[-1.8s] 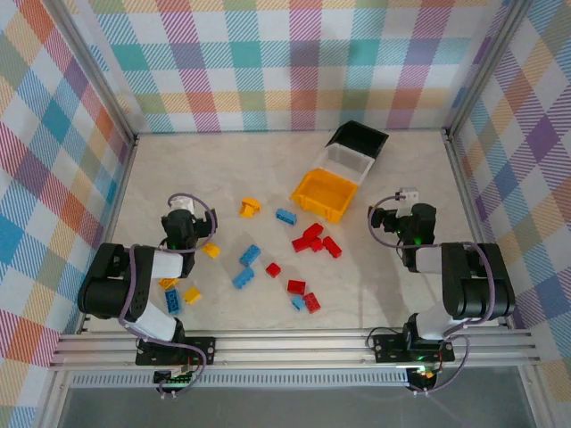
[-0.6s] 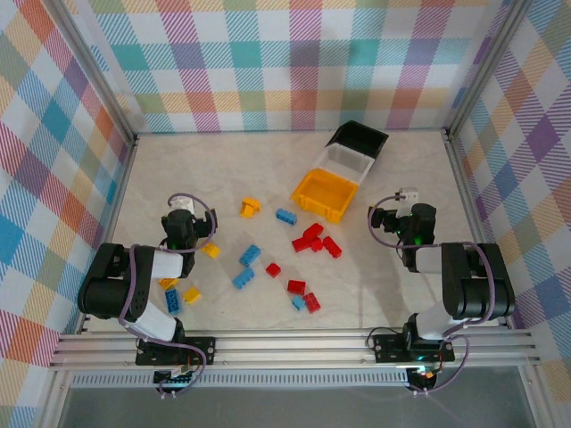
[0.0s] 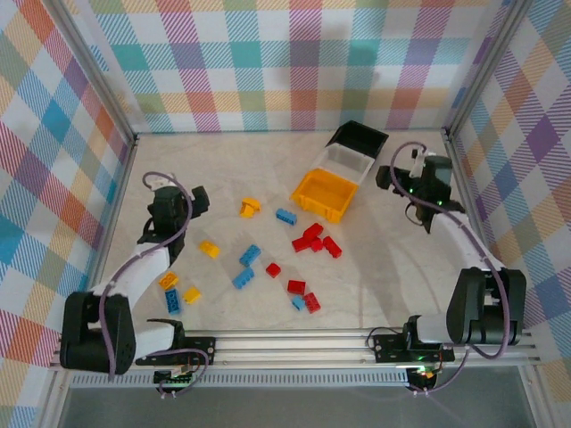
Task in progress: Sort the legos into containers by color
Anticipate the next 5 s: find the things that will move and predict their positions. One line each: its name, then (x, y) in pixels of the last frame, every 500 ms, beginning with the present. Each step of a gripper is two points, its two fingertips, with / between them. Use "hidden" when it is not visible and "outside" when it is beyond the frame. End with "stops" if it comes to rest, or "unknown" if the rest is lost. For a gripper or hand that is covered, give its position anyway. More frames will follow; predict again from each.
long red brick: (332, 247) (332, 247) (333, 247) (333, 248) (338, 251) (335, 210) (332, 199) hidden hidden (332, 204) (332, 204)
robot's left gripper: (166, 201)/(196, 190) (201, 232)/(231, 222) (215, 248)/(243, 239) (212, 253)/(241, 244) (209, 256)/(238, 246) (219, 252)/(247, 241) (227, 247)/(256, 240) (228, 252)/(258, 246) (230, 246)/(260, 240) (226, 251)/(256, 244) (223, 252)/(253, 245)
robot's right gripper: (383, 172)/(411, 178) (329, 235)/(354, 233) (324, 259)/(346, 256) (326, 253)/(339, 249) (335, 255)/(341, 253) (333, 217)/(339, 217) (326, 196)/(332, 197) (323, 197)/(338, 199) (317, 279)/(334, 274) (317, 319)/(334, 309) (314, 318)/(331, 307)

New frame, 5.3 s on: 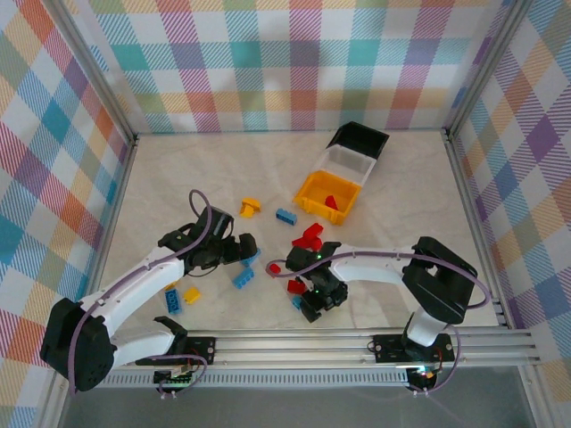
red brick: hidden hidden (309, 296) (309, 296) hidden hidden hidden (321, 196) (318, 195) stops
small blue brick: (298, 302) (295, 297) (289, 292) (280, 285) (278, 286) stops
robot's left gripper: (220, 256)/(250, 248) (218, 261)/(247, 252) (216, 264)/(246, 254) (217, 265)/(247, 256) (219, 266)/(249, 258) (223, 259)/(253, 251) (230, 249)/(260, 245) (220, 253)/(251, 250) (190, 262)/(215, 247) (197, 262)/(220, 246) (198, 256)/(222, 239)
robot's right gripper: (314, 316)/(330, 305) (307, 304)/(322, 293) (300, 300)/(318, 288) (300, 295)/(317, 285) (308, 297)/(319, 291) (328, 245)/(340, 243) (325, 196)/(335, 196) (320, 194)/(336, 193) (297, 208)/(314, 206) (303, 217)/(321, 216) (338, 162)/(357, 170)

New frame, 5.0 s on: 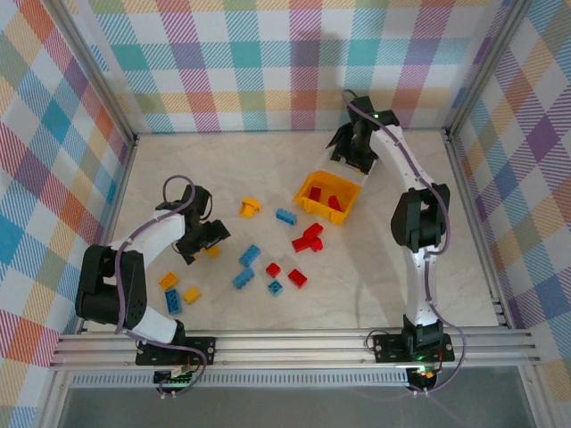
yellow bin: (327, 196) (329, 198) (334, 203) (324, 209) (313, 212) (313, 212) (313, 211) (310, 206) (309, 203) stops
clear bin: (345, 167) (346, 167) (343, 169) (322, 175) (302, 179) (302, 179) (301, 178) (301, 174) (300, 171) stops
black bin: (359, 142) (359, 142) (349, 143) (320, 147) (294, 150) (294, 150) (293, 149) (293, 144) stops
long red brick: (335, 204) (336, 205) (343, 210) (335, 214) (325, 216) (325, 216) hidden (322, 208) hidden hidden (321, 203)
red brick: (315, 194) (316, 195) (318, 202) (309, 214) (297, 221) (297, 221) (297, 220) (295, 215) (293, 212) stops
red brick: (313, 232) (313, 232) (313, 232) (306, 239) (299, 245) stops
red brick: (301, 244) (301, 244) (301, 244) (293, 249) (286, 255) stops
robot's left gripper: (198, 256)/(222, 239) (199, 254)/(223, 239) (197, 254)/(221, 238) (197, 254)/(222, 238) (196, 256)/(221, 240) (207, 248)/(232, 234) (218, 249)/(244, 238) (215, 254)/(242, 243) (215, 255)/(242, 244) (216, 255)/(242, 245) (236, 251)/(264, 250)
robot's right gripper: (338, 162)/(356, 170) (362, 180)/(376, 187) (362, 184)/(366, 185) (351, 185)/(355, 185) (318, 176)/(333, 174) (319, 219)/(338, 215) (307, 269)/(325, 263) (307, 262)/(324, 255) (307, 256)/(323, 248) (313, 251)/(321, 247) (309, 196)/(318, 195)

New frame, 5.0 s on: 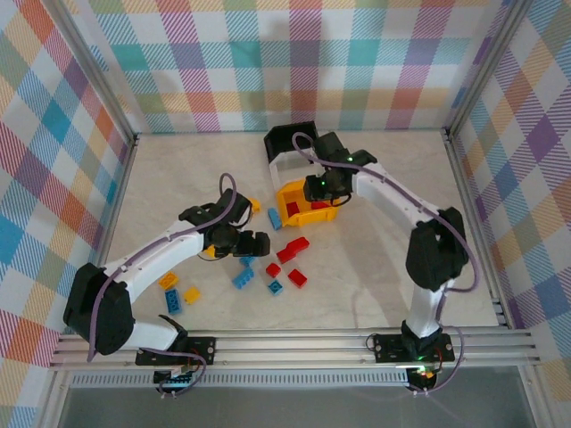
red brick: (297, 278) (297, 278) (297, 278) (297, 278) hidden hidden (307, 207) hidden hidden (310, 201) (310, 201)
robot's left gripper: (236, 251)/(264, 250) (241, 251)/(269, 252) (219, 256)/(245, 246) (211, 264)/(236, 252) (210, 266)/(236, 256) (239, 258)/(264, 261) (250, 259)/(272, 264) (266, 263)/(283, 269) (264, 268)/(278, 273) (264, 270)/(272, 273) (272, 222)/(280, 224)
robot's right gripper: (309, 196)/(318, 195) (306, 202)/(324, 200) (302, 286)/(321, 276) (292, 286)/(309, 273) (299, 277)/(306, 272) (304, 205)/(313, 204) (299, 201)/(315, 200) (315, 219)/(336, 219) (320, 230)/(341, 231) (318, 229)/(338, 230) (320, 232)/(341, 234)

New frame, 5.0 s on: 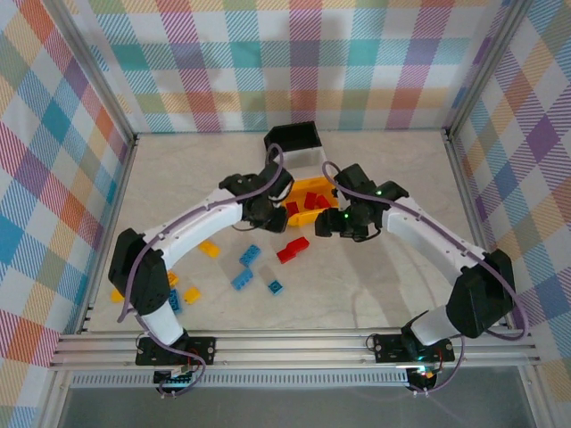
small blue brick: (275, 287) (275, 287) (275, 287) (275, 287) (275, 287) hidden hidden hidden hidden (292, 175) (292, 175)
robot's left gripper: (271, 223)/(280, 225) (297, 204)/(305, 207) (291, 204)/(309, 209) (211, 220)/(236, 219) (195, 245)/(222, 241) (195, 246)/(222, 241) (198, 248)/(225, 244) (207, 252)/(233, 250) (213, 256)/(239, 255) (238, 251)/(260, 255) (243, 254)/(258, 258)
robot's right gripper: (320, 232)/(341, 234) (325, 238)/(347, 240) (319, 250)/(340, 249) (278, 290)/(298, 276) (269, 293)/(286, 277) (274, 290)/(283, 281) (282, 234)/(291, 230) (292, 161)/(302, 162) (297, 160)/(312, 162) (305, 166)/(325, 169) (316, 182)/(337, 186)

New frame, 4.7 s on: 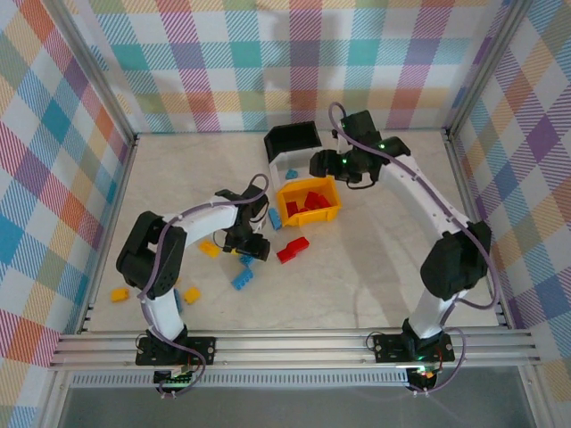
long blue brick: (250, 255) (247, 254) (245, 225) (281, 163) (306, 170) (316, 171) stops
long blue brick: (243, 278) (243, 278) (243, 278) (243, 278) (243, 278) (243, 278) (242, 279) (241, 280) (244, 270) (262, 213) (283, 187)
robot's left gripper: (239, 253)/(260, 258) (243, 254)/(255, 257) (241, 226)/(250, 227) (278, 164)/(286, 162) (286, 169)/(300, 165) (247, 209)/(265, 210) (231, 262)/(249, 267) (237, 273)/(254, 279) (241, 280)/(249, 283) (258, 221)/(265, 222) (284, 169)/(290, 168)
robot's right gripper: (313, 171)/(334, 174) (314, 181)/(335, 185) (315, 183)/(337, 186) (319, 195)/(341, 199) (319, 197)/(340, 201) (302, 204)/(323, 208) (297, 205)/(318, 210) (300, 209)/(321, 214) (301, 209)/(322, 214) (311, 201)/(332, 206) (318, 194)/(340, 199)

